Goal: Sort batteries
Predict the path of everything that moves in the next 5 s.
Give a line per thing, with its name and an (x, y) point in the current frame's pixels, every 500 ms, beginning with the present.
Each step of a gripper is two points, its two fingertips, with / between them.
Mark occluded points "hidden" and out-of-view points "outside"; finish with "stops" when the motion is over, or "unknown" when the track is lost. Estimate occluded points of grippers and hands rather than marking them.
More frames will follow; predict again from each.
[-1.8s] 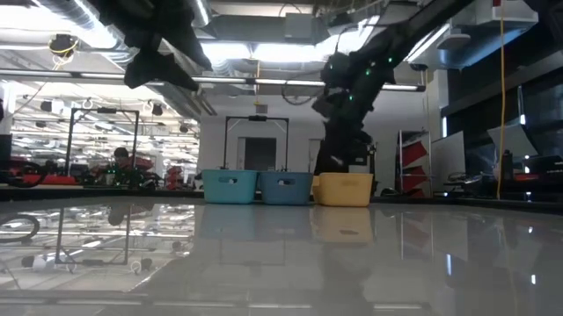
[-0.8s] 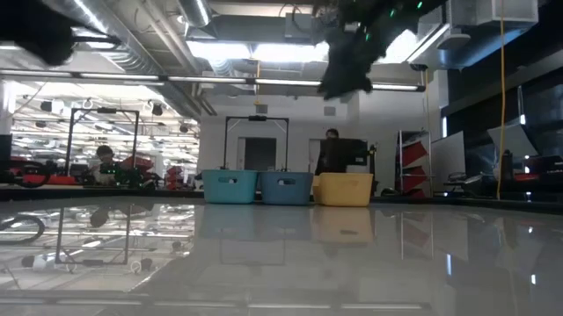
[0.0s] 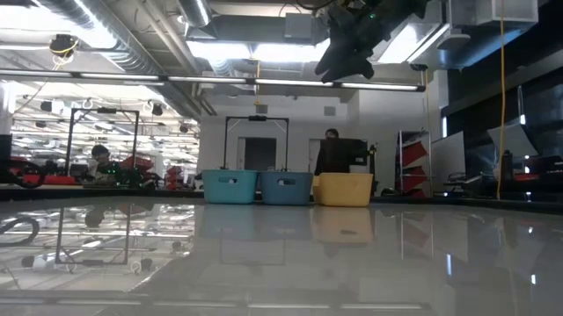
robot's left gripper: outside outside outside (17, 69)/(15, 67) (219, 94)/(220, 93) (236, 151)/(237, 151) (233, 178)/(235, 177) (228, 177)/(238, 173) (225, 114)/(232, 110) (143, 90)/(137, 84) (17, 97)/outside
robot's right gripper: (317, 73)/(323, 81) (319, 74)/(325, 83) (316, 71)/(322, 80) (315, 66)/(321, 75) (331, 67)/(336, 75) (338, 70)/(343, 77) (339, 70)/(344, 78) (340, 71)/(345, 79) (339, 71)/(345, 79) (337, 69)/(343, 77) (333, 65)/(339, 73)

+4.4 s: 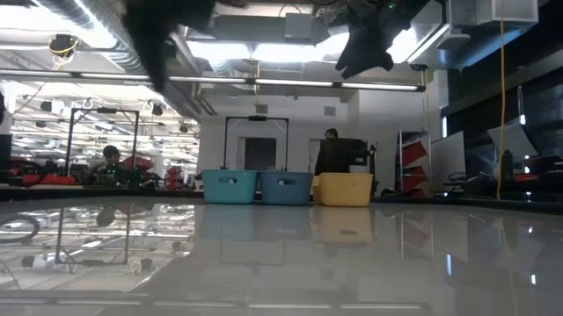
robot's left gripper: (164, 94)/(162, 89) (47, 97)/(25, 89) outside outside outside outside outside outside outside (180, 113)/(181, 112) (245, 102)/(246, 101)
robot's right gripper: (338, 69)/(344, 77) (333, 65)/(339, 73) (334, 65)/(339, 74) (334, 65)/(339, 74) (334, 65)/(339, 73) (334, 65)/(339, 73) (332, 64)/(338, 72) (332, 64)/(338, 72) (329, 60)/(335, 69) (332, 61)/(337, 71) (337, 69)/(343, 77)

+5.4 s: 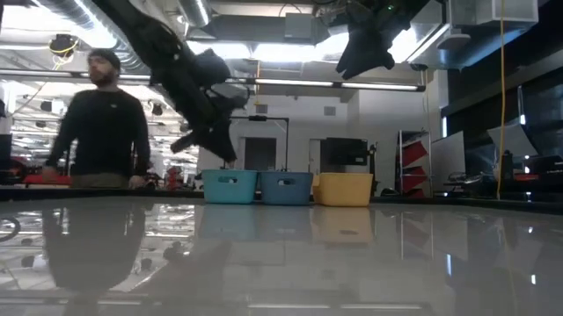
robot's left gripper: (232, 159)/(234, 158) (228, 179)/(230, 178) (226, 180)/(235, 173) (219, 127)/(227, 120) (83, 120)/(76, 111) outside outside outside outside outside outside
robot's right gripper: (338, 71)/(344, 78) (339, 72)/(344, 78) (338, 71)/(344, 78) (325, 70)/(329, 81) (303, 51)/(306, 64) (303, 51)/(306, 64) (302, 52)/(307, 65) stops

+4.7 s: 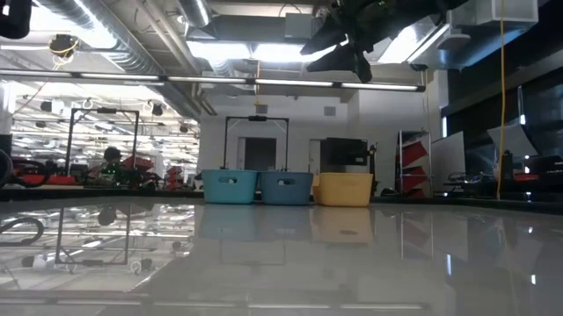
robot's left gripper: outside outside outside outside outside outside (201, 111)/(208, 106) (227, 142)/(239, 140) (223, 165)/(235, 162) (223, 159)/(239, 153) (150, 100)/(137, 79)
robot's right gripper: (302, 55)/(309, 69) (302, 55)/(309, 69) (302, 55)/(309, 69) (303, 55)/(309, 69) (303, 56)/(309, 69) (303, 54)/(307, 67) (310, 40)/(314, 53) (324, 31)/(329, 42) (327, 38)/(333, 50) (328, 40)/(334, 51) (330, 45)/(335, 55)

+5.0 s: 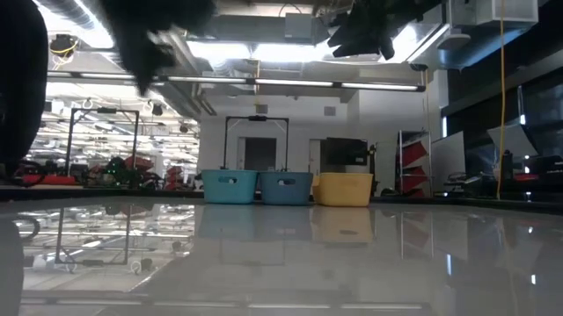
robot's left gripper: (150, 100)/(137, 79) outside outside outside outside outside outside outside outside outside outside
robot's right gripper: (330, 45)/(335, 55) (317, 53)/(321, 65) (300, 34)/(306, 49) (300, 33)/(307, 48) (301, 34)/(307, 49) (302, 35)/(308, 50) stops

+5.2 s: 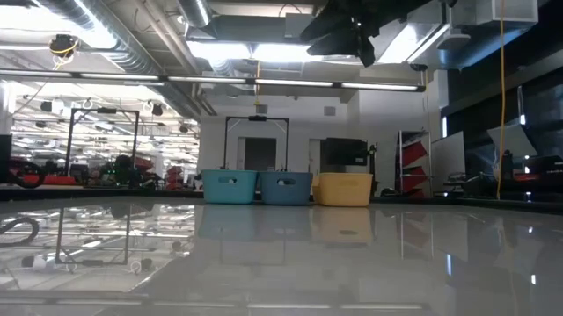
robot's left gripper: outside outside outside outside (87, 141)/(72, 139) (114, 174)/(82, 176) (99, 207)/(75, 209) (101, 210)/(92, 211) (137, 180)/(135, 180) (217, 133)/(218, 133) (231, 170)/(231, 170)
robot's right gripper: (303, 39)/(309, 53) (303, 38)/(309, 53) (303, 37)/(309, 52) (303, 37)/(309, 52) (303, 35)/(308, 51) (310, 40)/(314, 57) (316, 53)/(320, 68) (316, 55)/(321, 69) (323, 58)/(328, 71) (323, 76)/(330, 87) (317, 101)/(325, 109)

